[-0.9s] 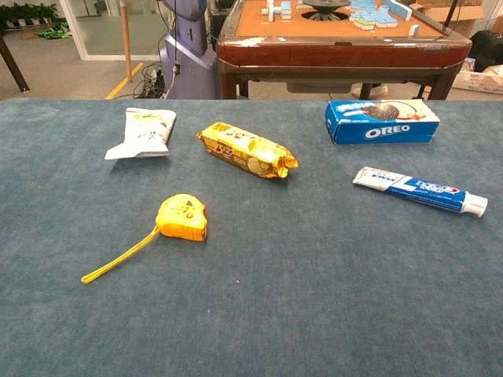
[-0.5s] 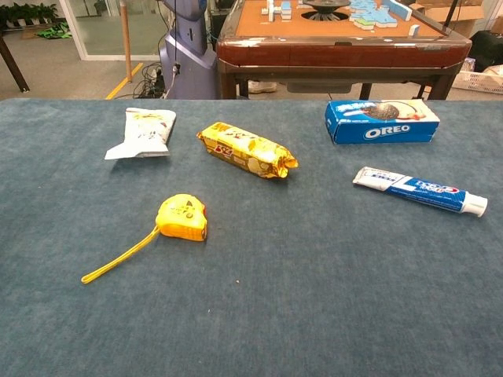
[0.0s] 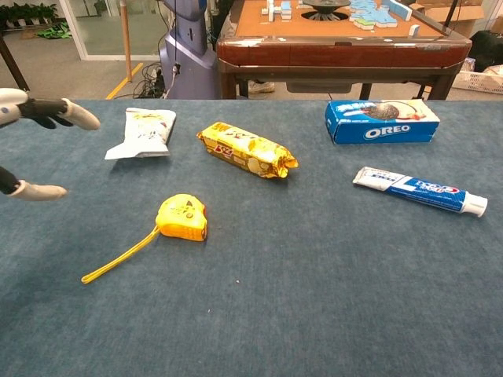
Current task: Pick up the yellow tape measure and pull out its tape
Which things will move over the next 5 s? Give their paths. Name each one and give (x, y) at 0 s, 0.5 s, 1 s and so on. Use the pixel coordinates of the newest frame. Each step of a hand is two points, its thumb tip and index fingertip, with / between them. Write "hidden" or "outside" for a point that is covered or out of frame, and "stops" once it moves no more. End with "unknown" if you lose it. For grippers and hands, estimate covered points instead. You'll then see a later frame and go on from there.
yellow tape measure: (182, 218) (182, 218) (182, 218) (183, 217) (184, 214) (187, 211) (174, 186) (170, 144) (179, 104) (183, 87) (187, 80)
left robot hand: (65, 192)/(98, 126) (145, 219)/(182, 157) (173, 229)/(207, 174) (178, 234)/(207, 183) (175, 232)/(202, 187) (183, 229)/(202, 190) (172, 203)/(186, 167) (170, 157)/(176, 121) (180, 115)/(180, 80) (186, 96)/(183, 62) (191, 89)/(187, 56)
right robot hand: outside outside outside outside outside outside outside (440, 65)/(443, 0) (281, 67)/(265, 2) (223, 72)/(213, 10) (212, 70)/(203, 8)

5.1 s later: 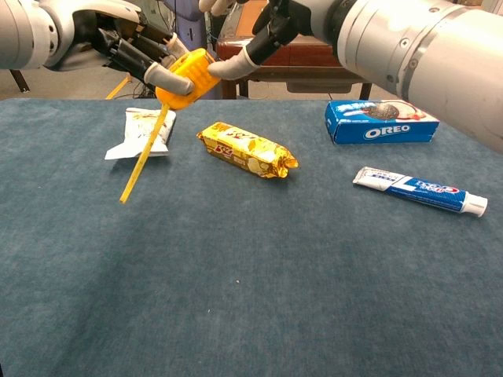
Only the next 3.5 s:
yellow tape measure: (188, 79) (186, 78) (179, 76) (180, 72) (179, 73) (167, 89) (142, 120) (128, 137)
left robot hand: (192, 87)/(188, 54) (190, 86)/(187, 53) (182, 83)/(178, 52) (182, 79)/(176, 50) (181, 79)/(174, 52) (169, 95)/(164, 67) (144, 127)/(143, 98) (130, 145)/(130, 115)
right robot hand: (210, 69)/(201, 8) (203, 70)/(197, 10) (207, 67)/(204, 6) (212, 46)/(211, 20) (213, 42)/(221, 33) (237, 29)/(246, 22) (266, 14)/(275, 6) outside

